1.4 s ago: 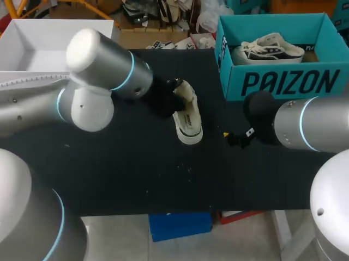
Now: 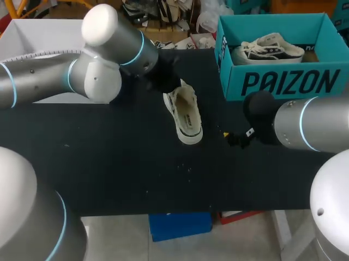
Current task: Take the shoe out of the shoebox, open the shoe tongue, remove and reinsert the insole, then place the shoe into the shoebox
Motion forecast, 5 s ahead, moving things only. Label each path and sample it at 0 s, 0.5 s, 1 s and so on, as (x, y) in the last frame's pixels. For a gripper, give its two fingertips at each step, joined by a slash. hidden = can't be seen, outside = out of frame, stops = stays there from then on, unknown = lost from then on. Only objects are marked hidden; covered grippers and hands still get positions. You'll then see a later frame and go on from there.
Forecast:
cream and black canvas sneaker: (184, 111) (184, 111) (184, 111) (184, 111) (184, 111) (184, 111) (182, 110) (178, 97) (166, 78) (154, 59) (129, 43)
robot's left gripper: (180, 86)/(180, 86) (177, 93)/(177, 93) (169, 90)/(163, 94) (175, 93)/(154, 103) (176, 104)/(159, 110) (176, 111)/(163, 115) (174, 110)/(173, 110) (169, 96)/(168, 96) (161, 89)/(161, 89) (154, 70)/(153, 70) (126, 46)/(125, 47)

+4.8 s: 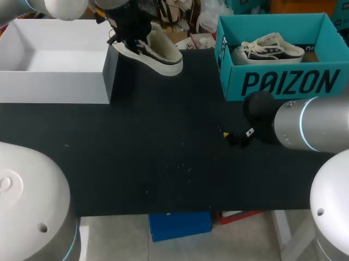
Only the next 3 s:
cream and black canvas sneaker: (146, 48) (104, 35) (70, 41) (51, 48) (52, 54) (53, 60) (53, 65)
robot's left gripper: (140, 52)/(139, 52) (101, 41)/(100, 42) (68, 47)/(68, 48) (48, 55)/(48, 55) (45, 65)/(45, 65) (47, 70)/(47, 71) (52, 73)/(52, 76)

